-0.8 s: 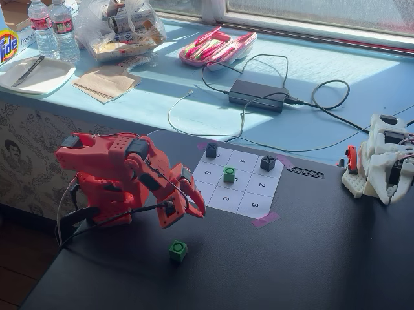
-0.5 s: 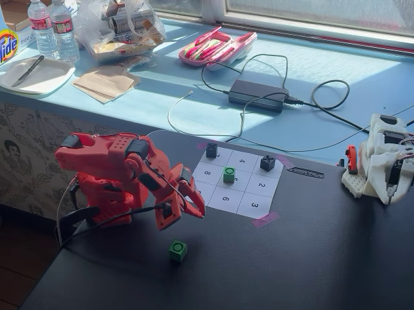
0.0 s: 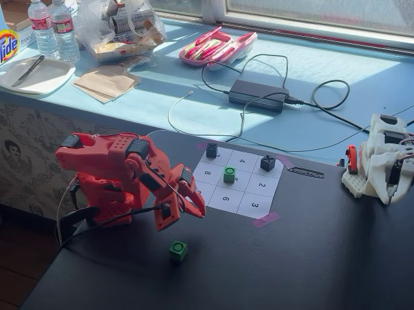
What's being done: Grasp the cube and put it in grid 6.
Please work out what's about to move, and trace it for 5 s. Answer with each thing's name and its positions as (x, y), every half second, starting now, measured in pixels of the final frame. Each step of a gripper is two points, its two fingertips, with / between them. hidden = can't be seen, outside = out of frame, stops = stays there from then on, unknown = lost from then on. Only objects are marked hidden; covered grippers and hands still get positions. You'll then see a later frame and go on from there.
green cube with circle mark: (178, 251) (178, 251) (178, 251) (178, 251) (178, 251) (178, 251) (178, 251) (177, 251) (178, 246) (178, 241) (214, 209)
left gripper: (204, 215)/(202, 217) (204, 215)/(202, 217) (204, 215)/(202, 217) (205, 216)/(202, 218) (200, 211)/(197, 214) (180, 205)/(176, 206) (183, 236)/(167, 233) (185, 258)/(160, 253) (187, 252)/(165, 249) (188, 246)/(169, 245) (224, 208)/(208, 211)

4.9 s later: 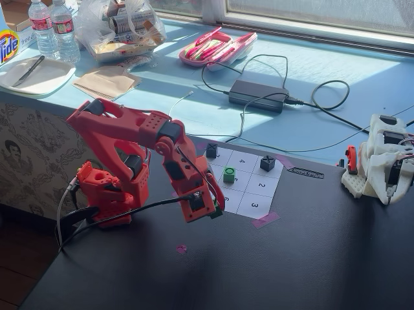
green cube with circle mark: (214, 209) hidden hidden (230, 195) stops
left gripper: (223, 209)/(207, 212) (231, 198)/(216, 202) (237, 190)/(223, 196) (247, 187)/(224, 198) (261, 178)/(219, 201) (221, 209)/(199, 219) (204, 224)/(189, 230) (201, 230)/(184, 235) stops

